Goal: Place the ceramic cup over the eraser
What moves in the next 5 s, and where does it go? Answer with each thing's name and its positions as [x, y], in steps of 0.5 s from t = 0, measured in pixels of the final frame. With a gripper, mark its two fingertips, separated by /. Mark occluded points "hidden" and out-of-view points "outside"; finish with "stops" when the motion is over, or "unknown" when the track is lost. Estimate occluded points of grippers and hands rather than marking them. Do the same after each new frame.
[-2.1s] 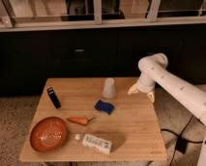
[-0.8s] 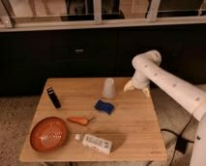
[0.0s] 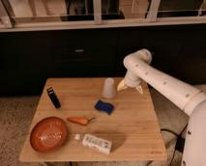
robot's right gripper: [139, 95]/[118, 93] [135, 93]/[114, 93] [131, 92]/[111, 93] [129, 91]/[109, 93] [127, 91]/[108, 93] [125, 90]/[106, 92] [123, 90]/[104, 92] [123, 90]/[104, 92] [118, 90]/[99, 91] [117, 89]/[98, 89] [117, 88]/[98, 87]

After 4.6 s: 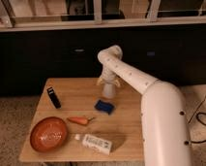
white cup: [109, 88] [109, 88] [109, 88] [109, 87] [108, 87] [108, 87] [108, 86] [107, 86] [103, 84] [100, 83] [97, 82]
robot's right gripper: [117, 88]/[98, 88] [117, 89]/[98, 87] [117, 90]/[99, 88] [116, 90]/[98, 89] [116, 89]/[98, 88] [114, 89]/[99, 88] [109, 88]/[104, 88] [107, 85]/[105, 85] [105, 82]/[103, 82] [103, 79]/[101, 79] [101, 77]/[99, 77]

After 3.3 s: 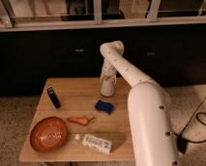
white cup: [108, 86] [105, 85] [101, 84] [98, 82] [95, 81] [92, 80] [89, 78] [85, 77] [82, 76] [79, 74] [76, 73]
robot's right gripper: [107, 86]/[106, 85] [105, 83]/[104, 83] [103, 80]/[102, 81] [102, 78]/[100, 78] [99, 76]/[98, 76] [95, 75]/[94, 76] [92, 74]/[90, 75] [88, 74]/[87, 74] [84, 73]/[82, 74] [79, 72]/[77, 73] [76, 71]/[74, 72]

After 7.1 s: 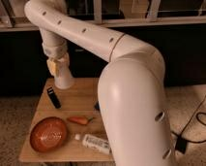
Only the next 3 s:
white cup: [63, 76] [62, 78] [61, 79] [60, 80] [57, 81] [54, 84] [52, 85]
robot's right gripper: [63, 74]/[62, 75] [62, 76]/[61, 77] [62, 77]/[61, 78] [61, 79]/[60, 80] [57, 79]/[56, 80] [54, 81]/[53, 82] [52, 83]/[52, 84]

